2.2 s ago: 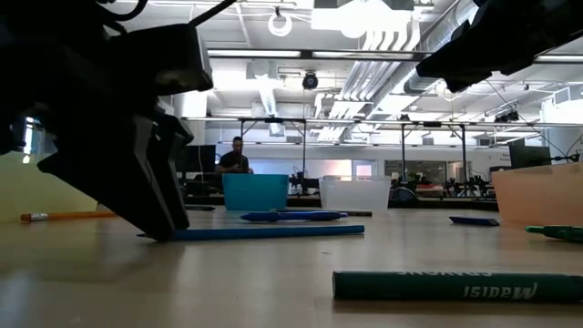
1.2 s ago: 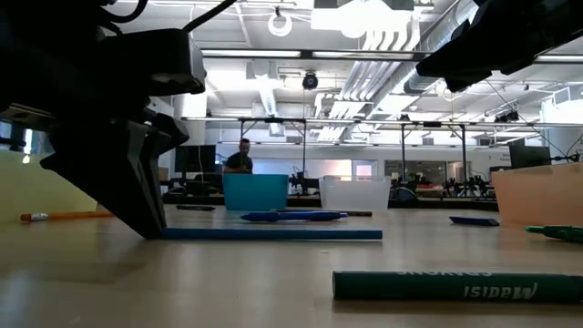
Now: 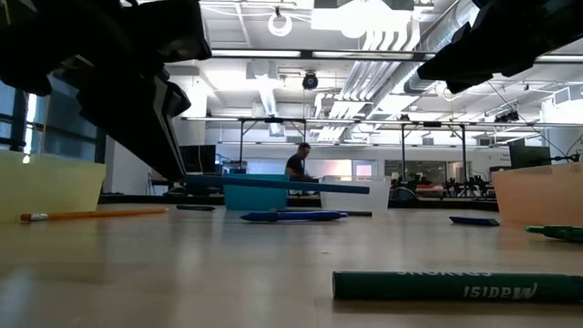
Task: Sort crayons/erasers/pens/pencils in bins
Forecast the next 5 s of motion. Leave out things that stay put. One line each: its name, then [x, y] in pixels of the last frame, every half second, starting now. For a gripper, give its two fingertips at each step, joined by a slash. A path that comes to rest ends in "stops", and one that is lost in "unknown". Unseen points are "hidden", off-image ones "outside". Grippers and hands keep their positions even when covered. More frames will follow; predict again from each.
blue pencil: [266, 184] [232, 202] [256, 133] [268, 138] hidden hidden hidden hidden hidden hidden hidden
robot's left gripper: [192, 174]/[191, 174] [170, 190]/[169, 190] [214, 128]/[215, 128] [235, 143]/[236, 143] [238, 173]/[239, 173] [239, 171]/[243, 171] [251, 129]/[254, 129] [253, 96]/[254, 96] [245, 51]/[245, 51] [217, 53]/[217, 53] [198, 60]/[198, 60]
robot's right gripper: [421, 72]/[421, 72] [422, 82]/[422, 82] [423, 84]/[423, 84] [423, 85]/[423, 85] [425, 85]/[425, 85] [432, 81]/[432, 81] [432, 82]/[432, 82] [429, 84]/[429, 84] [396, 68]/[396, 68] [375, 85]/[375, 85] [331, 146]/[331, 146]

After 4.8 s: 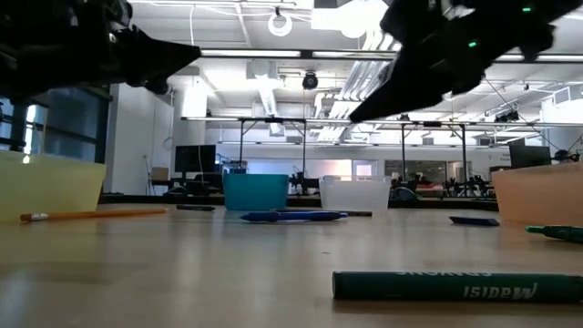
blue ballpoint pen: [294, 216] [294, 216] [294, 216] [295, 216] [300, 216] [304, 210] [326, 179] [348, 148] hidden hidden hidden
robot's left gripper: [201, 51]/[201, 51] [198, 60]/[198, 59] [198, 60]/[198, 60] [198, 61]/[198, 61] stops
robot's right gripper: [351, 119]/[351, 119] [317, 172]/[314, 168] [298, 205]/[295, 201] [304, 217]/[302, 215] [304, 217]/[302, 215] [304, 216]/[303, 215] [314, 180]/[313, 179] [345, 118]/[345, 118] [353, 158]/[354, 158] [349, 184]/[350, 184] [349, 188]/[353, 188]

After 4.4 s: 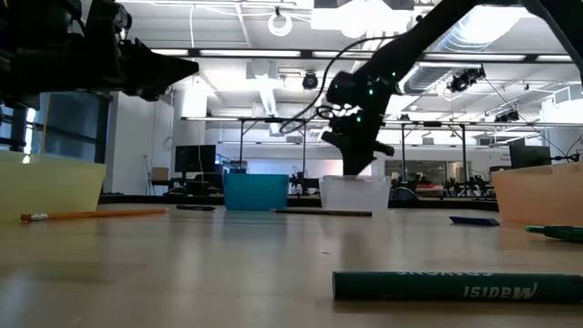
robot's left gripper: [199, 65]/[199, 65] [199, 66]/[199, 65] [199, 68]/[199, 68] [199, 69]/[199, 69] [200, 70]/[200, 70] [200, 77]/[200, 77] stops
robot's right gripper: [347, 178]/[348, 178] [350, 188]/[352, 188] [347, 168]/[353, 168] [349, 97]/[349, 97] [408, 93]/[408, 93] [490, 108]/[488, 111] [579, 92]/[566, 103] outside outside outside outside

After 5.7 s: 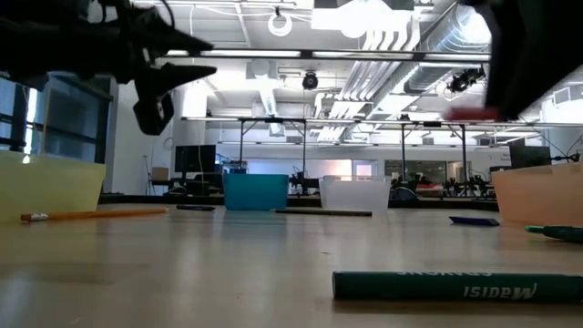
pink eraser: [476, 114] [394, 16] [370, 13] [374, 16] [378, 15] [378, 6] [366, 0] hidden [328, 68] [203, 81] hidden
robot's left gripper: [218, 68]/[216, 51] [281, 15]/outside [342, 31]/[343, 1] [351, 41]/[353, 14] [351, 40]/[353, 13] [352, 34]/[351, 9] [352, 29]/[351, 5] outside [336, 62]/[336, 62] [197, 70]/[197, 69] [67, 117]/[67, 117]
robot's right gripper: [501, 114]/[491, 110] [418, 23]/[411, 21] [388, 15]/[382, 12] [388, 8]/[383, 5] outside outside outside outside outside [439, 50]/[438, 49] [406, 89]/[406, 89]

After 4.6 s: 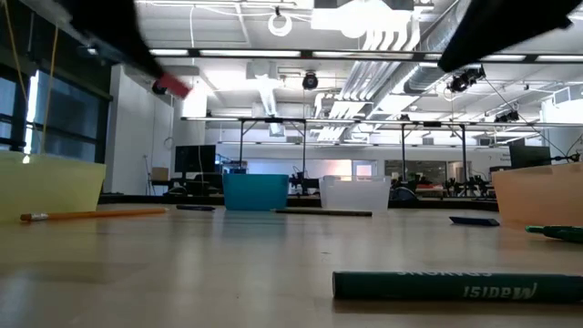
orange pencil: [95, 214] [95, 214] [95, 214] [95, 214] [95, 214] [95, 214] [95, 214] [95, 214] [97, 214] [106, 214] [117, 213]
robot's left gripper: [168, 77]/[168, 76] [52, 121]/[52, 121] [31, 135]/[31, 135] [25, 165]/[25, 165] [23, 166]/[19, 169] [86, 111]/[82, 109] [155, 145]/[155, 145] [159, 188]/[161, 190] [157, 208]/[159, 210] [169, 207]/[169, 207] [202, 187]/[202, 187]
robot's right gripper: [440, 68]/[439, 67] [401, 91]/[401, 91] [402, 102]/[402, 102] [400, 98]/[400, 98] [400, 98]/[400, 98] [401, 99]/[401, 99] [383, 108]/[383, 108] [399, 98]/[399, 98] [399, 98]/[399, 98] [400, 100]/[400, 100] [401, 106]/[401, 106]

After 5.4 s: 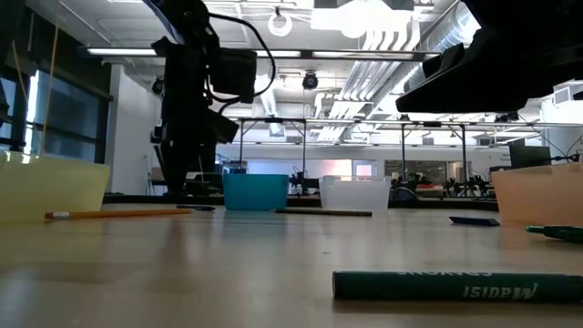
orange pencil: [119, 213] [114, 211] [130, 213] [192, 209] [218, 201] [240, 219] [243, 218] [245, 217] [255, 218] [276, 219] [283, 219]
robot's left gripper: [175, 188]/[177, 190] [166, 207]/[169, 210] [184, 211]/[184, 211] [245, 194]/[245, 194] [272, 180]/[272, 180] [292, 166]/[292, 166] [211, 202]/[210, 204] [195, 219]/[192, 222] [209, 225]/[209, 225] [230, 222]/[230, 222] [238, 219]/[238, 219]
robot's right gripper: [401, 104]/[401, 104] [401, 106]/[401, 106] [401, 106]/[401, 106] [403, 106]/[403, 106] [406, 117]/[406, 117] [377, 145]/[373, 148] [366, 140]/[360, 144] [360, 142]/[354, 144] [354, 162]/[350, 164] [353, 213]/[350, 210] [352, 225]/[351, 223]

